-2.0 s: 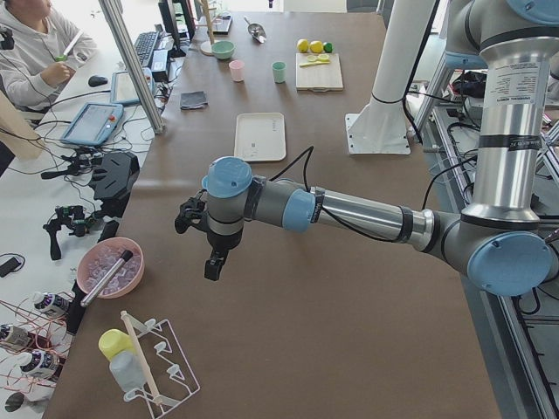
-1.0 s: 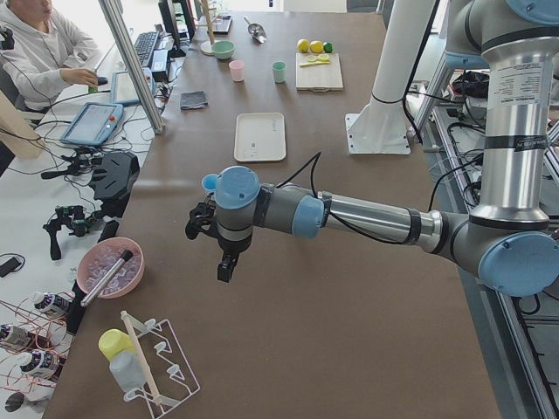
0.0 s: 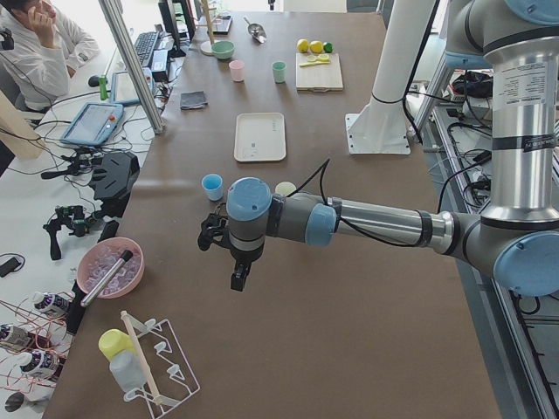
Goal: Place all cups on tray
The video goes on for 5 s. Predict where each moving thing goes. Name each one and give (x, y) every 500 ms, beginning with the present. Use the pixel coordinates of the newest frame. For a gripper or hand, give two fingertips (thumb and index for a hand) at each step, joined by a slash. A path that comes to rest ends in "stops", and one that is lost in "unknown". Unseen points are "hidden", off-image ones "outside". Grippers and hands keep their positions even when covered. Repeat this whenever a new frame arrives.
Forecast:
green cup: (279, 72) (279, 72) (279, 72) (279, 72) (279, 72) (279, 72) (277, 73) (275, 75) (274, 80) (272, 86) hidden
pale yellow cup: (286, 196) hidden hidden hidden hidden hidden hidden (286, 196) (286, 196) (286, 196) (282, 181)
hand on the left: (40, 18)/(34, 7) (39, 20)/(33, 8) (37, 21)/(32, 9) (36, 22)/(31, 10) (35, 22)/(29, 10) (33, 23)/(28, 10) (31, 23)/(26, 10) (29, 23)/(23, 11) stops
robot's left gripper: (240, 285)/(251, 255) (242, 282)/(252, 253) (247, 260)/(254, 232) (251, 249)/(258, 223) (255, 251)/(262, 225) (259, 252)/(265, 226) (267, 236)/(270, 212) (282, 216)/(281, 195) (285, 207)/(284, 188) (285, 207)/(284, 193) (283, 195)/(283, 194)
robot's right gripper: (273, 12)/(271, 7) (274, 19)/(272, 14) (281, 37)/(278, 31) (285, 57)/(282, 52) (281, 66)/(279, 61) (281, 69)/(280, 66) (281, 69)/(281, 69) (274, 72)/(274, 72) (272, 75)/(271, 75) (272, 81)/(272, 80) (273, 90)/(273, 90)

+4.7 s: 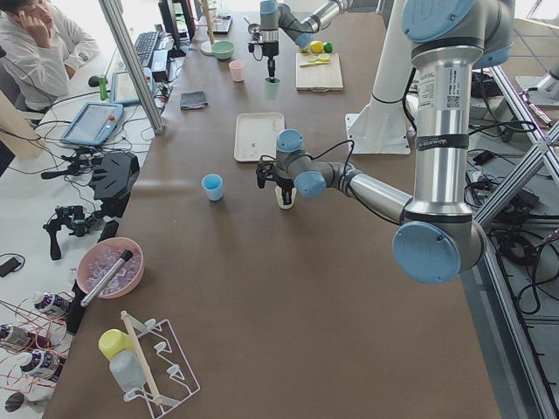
green cup: (272, 88) hidden hidden hidden hidden hidden hidden (275, 113) stops
pink cup: (237, 71) (237, 71) (237, 71) (237, 71) (237, 71) (237, 71) (237, 71) (237, 71) (235, 71) (230, 75) (233, 87)
pale yellow cup: (286, 196) (279, 169) (273, 143) (273, 143) (273, 143) (273, 142) (273, 142) (273, 142) (273, 142) hidden hidden
robot's left gripper: (285, 206)/(285, 196) (280, 181)/(280, 181) (274, 149)/(274, 148) (274, 145)/(273, 144) (267, 148)/(266, 138) (248, 157)/(249, 140) (236, 166)/(238, 148) (234, 166)/(236, 148) (216, 181)/(221, 163) (207, 194)/(211, 175) (214, 199)/(217, 182)
robot's right gripper: (272, 85)/(272, 85) (273, 95)/(273, 95) (278, 106)/(278, 105) (274, 105)/(275, 102) (256, 80)/(258, 74) (242, 59)/(243, 51) (235, 63)/(237, 55) (238, 68)/(240, 61) (239, 69)/(240, 67) (232, 72)/(232, 72) (232, 86)/(232, 86)

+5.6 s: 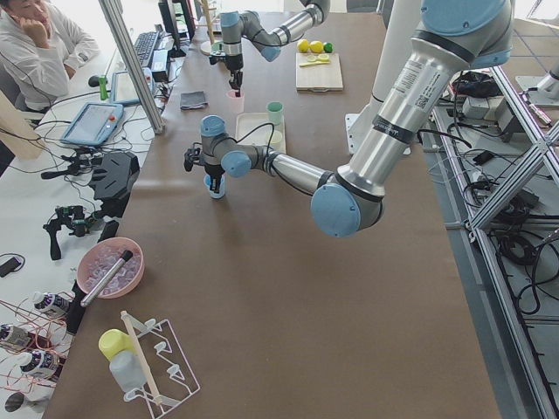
pink cup: (236, 101) hidden hidden hidden hidden (243, 116) stops
blue cup: (215, 185) (229, 167) (243, 149) (249, 144) (251, 145) hidden hidden (251, 145) stops
hand on the left: (23, 27)/(14, 17) (23, 27)/(14, 17) (23, 27)/(15, 17) (23, 27)/(15, 17) (24, 27)/(17, 17) (27, 28)/(23, 17) stops
robot's left gripper: (217, 193)/(218, 189) (218, 164)/(219, 163) (242, 149)/(242, 148) (251, 151)/(251, 147) (241, 164)/(244, 147) (232, 208)/(240, 189) (240, 261)/(253, 237) (247, 273)/(257, 247) (239, 268)/(251, 243) (232, 262)/(244, 237) (223, 248)/(238, 225)
robot's right gripper: (239, 98)/(239, 97) (245, 107)/(245, 107) (245, 107)/(248, 100) (244, 100)/(248, 93) (237, 78)/(241, 73) (238, 49)/(239, 43) (245, 32)/(244, 26) (251, 29)/(249, 23) (257, 28)/(255, 21) (262, 24)/(260, 19) (264, 21)/(263, 15)

